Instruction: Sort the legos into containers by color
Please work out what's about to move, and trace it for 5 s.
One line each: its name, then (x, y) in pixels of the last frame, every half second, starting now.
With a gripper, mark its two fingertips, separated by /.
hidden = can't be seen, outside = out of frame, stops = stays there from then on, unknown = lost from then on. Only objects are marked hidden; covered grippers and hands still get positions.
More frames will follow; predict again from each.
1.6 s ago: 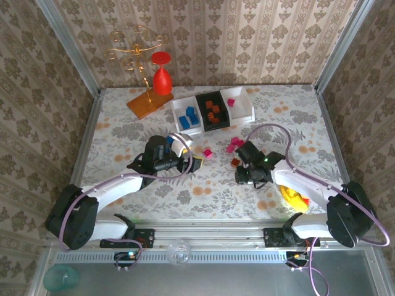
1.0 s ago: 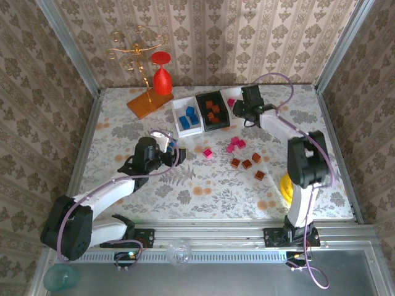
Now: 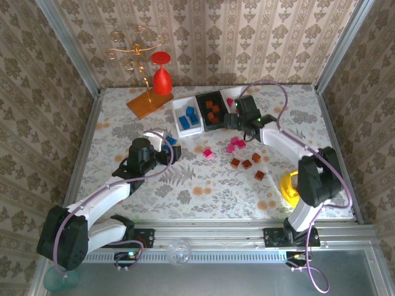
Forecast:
pink lego brick: (241, 144) hidden hidden hidden hidden (234, 109) hidden (234, 109) (234, 109) hidden hidden
robot's left gripper: (163, 141)/(179, 146) (190, 152)/(202, 161) (194, 152)/(205, 161) (193, 151)/(204, 159) (187, 146)/(201, 155) (182, 144)/(198, 153) (170, 142)/(187, 148) (189, 149)/(202, 157) (194, 153)/(206, 162) (194, 152)/(206, 162) (185, 146)/(199, 154)
robot's right gripper: (231, 120)/(247, 120) (239, 147)/(253, 146) (238, 143)/(249, 143) (243, 139)/(250, 139) (236, 106)/(242, 107) (231, 100)/(240, 102) (234, 109)/(248, 112) (250, 154)/(267, 157) (248, 156)/(261, 160) (250, 155)/(258, 157) (232, 130)/(239, 132)

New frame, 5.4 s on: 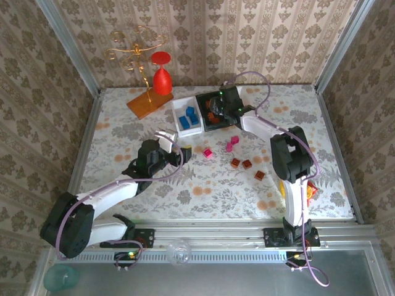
robot's left gripper: (175, 140)/(190, 146) (166, 143)/(182, 147) (153, 144)/(169, 143) (151, 142)/(164, 141) (148, 146)/(159, 144) (146, 148)/(158, 146) (149, 148)/(158, 147) (164, 119)/(173, 119) (175, 102)/(187, 103) (155, 131)/(171, 133) (148, 163)/(162, 163)
robot's right gripper: (215, 103)/(221, 104) (214, 100)/(228, 102) (222, 132)/(237, 131) (226, 141)/(243, 140) (227, 142)/(243, 141) (227, 143)/(243, 141) (227, 143)/(243, 141) (227, 143)/(243, 142) (227, 143)/(244, 142) (224, 144)/(240, 142) (219, 148)/(235, 146)

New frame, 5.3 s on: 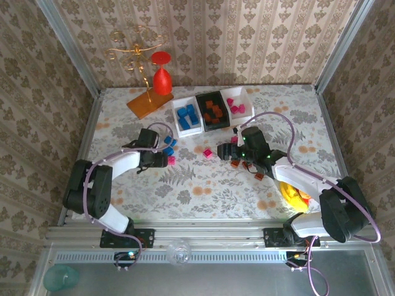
blue lego brick: hidden (159, 159) hidden hidden (187, 117) stops
blue lego brick: (168, 151) (169, 149) (169, 149) (169, 149) hidden hidden hidden hidden hidden hidden (191, 124)
robot's left gripper: (151, 161)/(163, 161) (155, 155)/(162, 155) (167, 115)/(173, 115) (176, 107)/(189, 108) (158, 147)/(173, 148) (163, 147)/(175, 148) (165, 146)/(171, 147) (167, 129)/(173, 129) (181, 108)/(188, 108) (173, 113)/(186, 114) (174, 146)/(185, 151)
robot's right gripper: (220, 149)/(236, 146) (220, 148)/(236, 146) (219, 148)/(235, 146) (220, 148)/(236, 145) (220, 149)/(235, 146) (215, 153)/(230, 149) (208, 160)/(221, 153) (210, 146)/(226, 139) (206, 145)/(224, 134) (203, 146)/(222, 134) (202, 155)/(219, 146)

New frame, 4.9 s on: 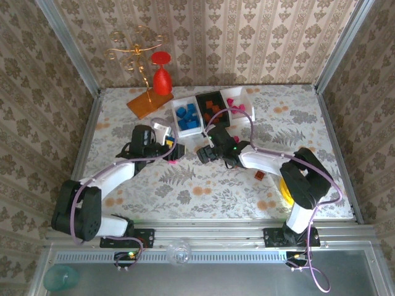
robot's left gripper: (173, 143)/(185, 147) (175, 144)/(186, 152) (175, 143)/(186, 151) (185, 142)/(197, 149) (192, 141)/(205, 149) (176, 141)/(191, 148) (171, 149)/(185, 153) (187, 150)/(198, 155) (193, 146)/(205, 151) (203, 131)/(215, 137) (198, 135)/(211, 141)
robot's right gripper: (202, 152)/(219, 143) (202, 156)/(212, 150) (206, 151)/(211, 148) (237, 112)/(244, 112) (234, 91)/(243, 92) (232, 113)/(247, 113) (225, 149)/(239, 147) (224, 147)/(232, 146) (221, 135)/(225, 134) (239, 104)/(244, 105) (238, 105)/(248, 107)

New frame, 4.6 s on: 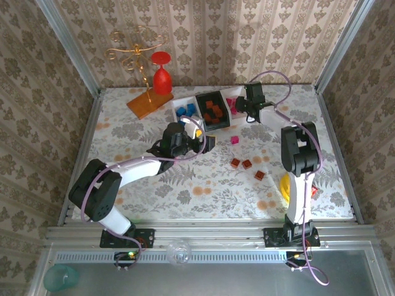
pink lego brick: (235, 140) (235, 140) hidden hidden hidden hidden hidden hidden hidden (235, 114) (235, 114)
robot's left gripper: (202, 131)/(215, 137) (195, 136)/(209, 143) (187, 138)/(201, 146) (187, 141)/(201, 150) (187, 141)/(201, 150) (187, 142)/(201, 151) (188, 142)/(201, 151) (188, 141)/(201, 150) (173, 137)/(189, 143) (153, 139)/(170, 139) (148, 142)/(163, 140)
robot's right gripper: (239, 103)/(244, 104) (240, 107)/(252, 109) (238, 133)/(254, 133) (226, 145)/(245, 141) (224, 142)/(241, 138) (228, 140)/(235, 139) (231, 123)/(238, 122) (238, 102)/(246, 102) (233, 111)/(246, 112) (201, 147)/(215, 139) (173, 169)/(184, 157)

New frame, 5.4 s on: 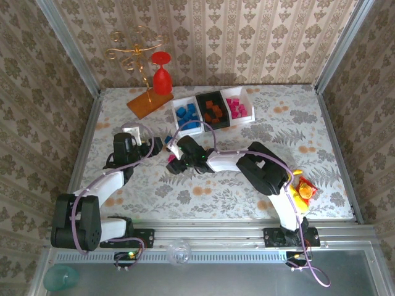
pink lego brick: (172, 158) hidden hidden hidden hidden hidden (239, 111) stops
robot's left gripper: (144, 142)/(159, 140) (145, 141)/(160, 139) (169, 142)/(182, 145) (185, 143)/(197, 151) (183, 143)/(196, 150) (156, 142)/(173, 144) (157, 143)/(174, 145) (161, 140)/(176, 141) (166, 138)/(175, 140) (180, 114)/(190, 117) (180, 106)/(190, 110)
robot's right gripper: (169, 166)/(177, 157) (172, 160)/(176, 156) (208, 130)/(213, 128) (241, 105)/(247, 106) (234, 106)/(246, 108) (215, 129)/(234, 126) (208, 150)/(226, 143) stops

